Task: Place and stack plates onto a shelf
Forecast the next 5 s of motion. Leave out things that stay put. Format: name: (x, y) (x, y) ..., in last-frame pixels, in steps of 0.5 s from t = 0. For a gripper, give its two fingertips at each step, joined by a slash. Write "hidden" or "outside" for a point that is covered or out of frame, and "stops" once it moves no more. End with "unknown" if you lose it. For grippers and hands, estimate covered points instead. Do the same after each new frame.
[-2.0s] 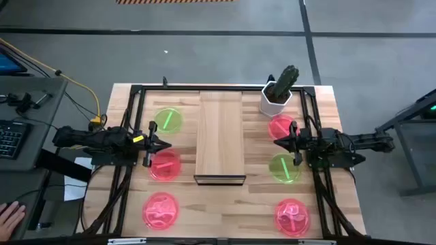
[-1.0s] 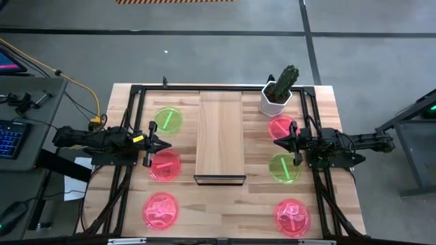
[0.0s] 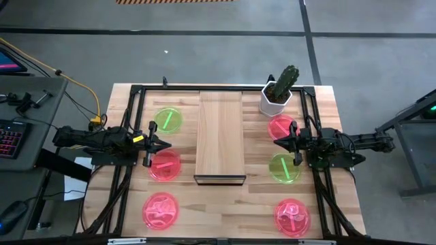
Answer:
robot's left gripper: (171, 146)/(171, 146) (171, 146)/(171, 146) (171, 146)/(171, 146) (171, 146)/(171, 146) (170, 144)/(170, 144) (172, 121)/(173, 122) (176, 124)/(180, 128) (176, 126)/(180, 131) (174, 125)/(178, 129) (173, 125)/(177, 128) (173, 126)/(173, 126)

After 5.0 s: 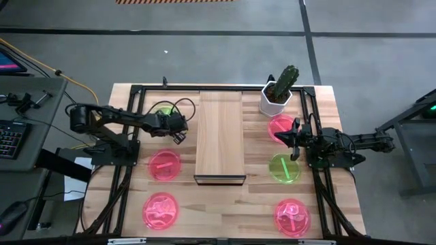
green translucent plate: (168, 119) (167, 112) (189, 98) (213, 109) (220, 112) (222, 109) (224, 109) stops
robot's left gripper: (173, 126)/(173, 126) (172, 117)/(172, 117) (191, 110)/(191, 110) (210, 126)/(210, 126) (213, 124)/(213, 124) (215, 121)/(215, 121) (217, 120)/(217, 121) (217, 120)/(216, 123) (214, 117)/(213, 121) (227, 128)/(227, 129) (226, 129)/(226, 129)

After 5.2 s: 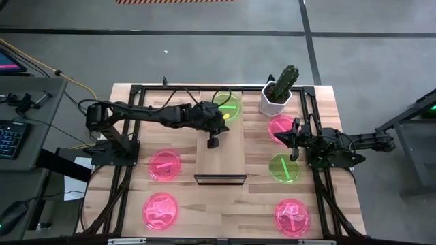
robot's left gripper: (228, 130)/(228, 130) (226, 124)/(226, 124) (223, 121)/(223, 121) (218, 129)/(218, 129) (204, 126)/(204, 126) stops

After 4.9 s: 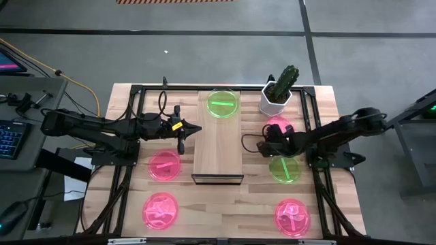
pink translucent plate: (279, 129) (274, 133) (274, 133) (274, 132) (272, 132) (271, 133) (269, 135) (264, 139) (262, 140) (259, 139) (253, 138)
robot's right gripper: (267, 133)/(267, 133) (269, 127)/(269, 127) (276, 136)/(276, 136) (287, 127)/(293, 127) (284, 130)/(289, 130) (285, 129)/(286, 129) (282, 132)/(282, 132) (278, 131)/(278, 131) (275, 131)/(275, 131) (277, 126)/(277, 126) (284, 117)/(284, 117)

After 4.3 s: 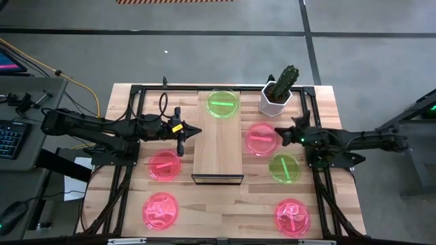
pink translucent plate: (262, 139) (256, 138) (250, 138) (244, 137) (233, 145) (229, 149) stops
robot's right gripper: (275, 129)/(275, 129) (283, 120)/(283, 120) (275, 119)/(275, 119) (257, 125)/(257, 125) (242, 130)/(242, 130) (233, 129)/(233, 129) (231, 137)/(231, 132) (254, 152)/(253, 145) (255, 158)/(255, 157) (248, 152)/(248, 152) (246, 147)/(246, 147)

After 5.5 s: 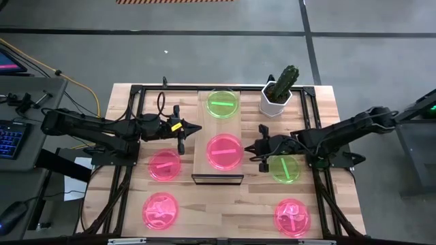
pink translucent plate: (164, 165) (164, 165) (164, 165) (164, 165) (164, 165) (164, 165) (164, 165) (164, 165) (165, 165) (166, 161) (167, 140)
robot's left gripper: (202, 128)/(202, 128) (202, 128)/(202, 128) (199, 129)/(199, 129) (198, 125)/(198, 125) (195, 128)/(195, 128) (175, 144)/(176, 150) (176, 149)/(174, 156) (174, 146)/(172, 153) (174, 150)/(172, 155) (170, 149)/(170, 149) (164, 117)/(164, 117)
robot's right gripper: (245, 150)/(245, 150) (240, 151)/(240, 151) (259, 137)/(259, 137) (265, 122)/(265, 122) (265, 119)/(265, 119) (265, 119)/(265, 119) (264, 120)/(264, 120) stops

